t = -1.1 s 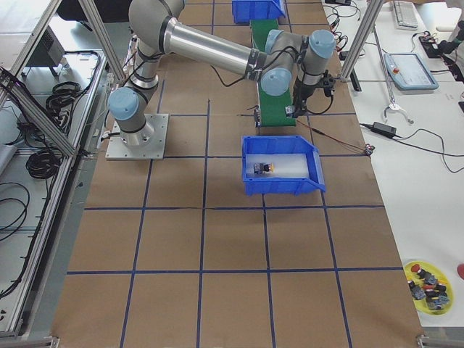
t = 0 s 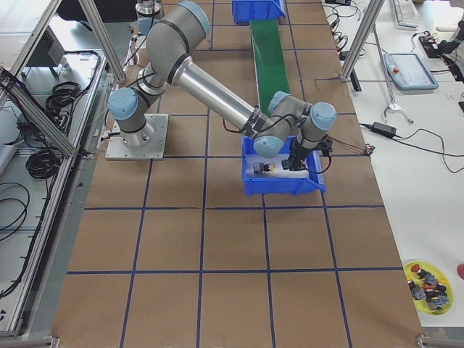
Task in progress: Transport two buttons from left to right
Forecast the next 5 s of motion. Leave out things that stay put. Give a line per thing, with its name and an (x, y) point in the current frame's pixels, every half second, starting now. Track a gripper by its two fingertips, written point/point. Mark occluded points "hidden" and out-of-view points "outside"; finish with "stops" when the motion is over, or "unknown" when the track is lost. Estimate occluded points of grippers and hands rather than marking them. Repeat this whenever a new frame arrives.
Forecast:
robot's right gripper: (291, 161)/(293, 170) (289, 163)/(290, 172) (289, 157)/(292, 174) (292, 147)/(296, 166) (291, 106)/(297, 124) (280, 66)/(282, 82) (253, 50)/(252, 65) (248, 50)/(247, 65) stops

